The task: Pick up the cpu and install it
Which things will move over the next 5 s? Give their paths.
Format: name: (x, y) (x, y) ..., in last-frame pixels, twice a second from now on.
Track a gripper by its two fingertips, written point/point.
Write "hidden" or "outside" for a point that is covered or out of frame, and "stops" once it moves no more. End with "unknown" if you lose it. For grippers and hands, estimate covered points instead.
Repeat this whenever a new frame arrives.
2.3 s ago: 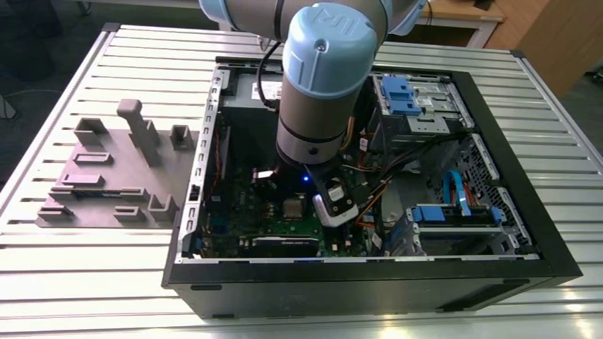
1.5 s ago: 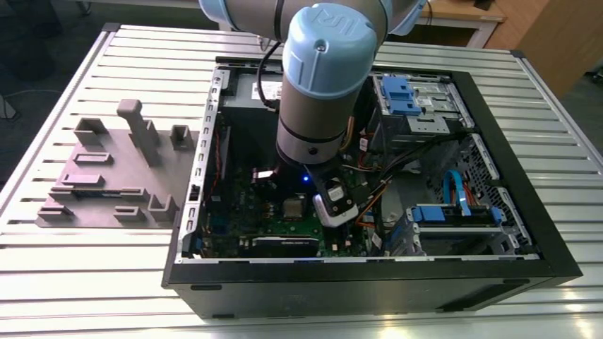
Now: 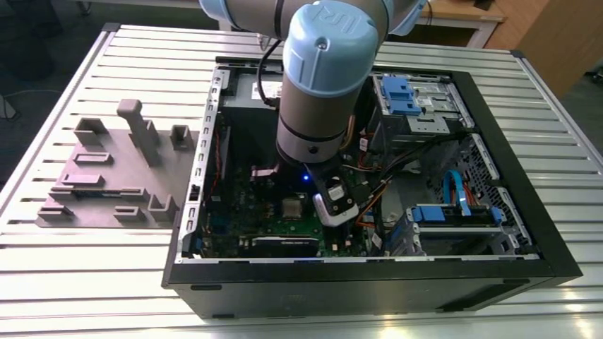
gripper: (309, 211)/(280, 210) (307, 211)/(283, 210) (307, 211)/(283, 210) (307, 211)/(283, 210) (308, 211)/(282, 210) (310, 211)/(281, 210) (310, 209)/(281, 208) (304, 208)/(287, 208) (299, 208)/(292, 208) stops

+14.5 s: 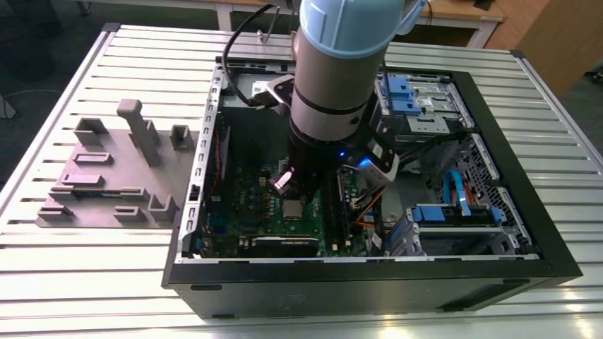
gripper: (307, 200)/(307, 200) (307, 201)/(306, 201) (306, 201)/(306, 201) (306, 201)/(306, 202) (307, 200)/(306, 200) (308, 197)/(308, 198) (309, 191)/(309, 191) (309, 182)/(309, 182) (311, 178)/(311, 179) (313, 172)/(313, 173) (313, 171)/(313, 172)

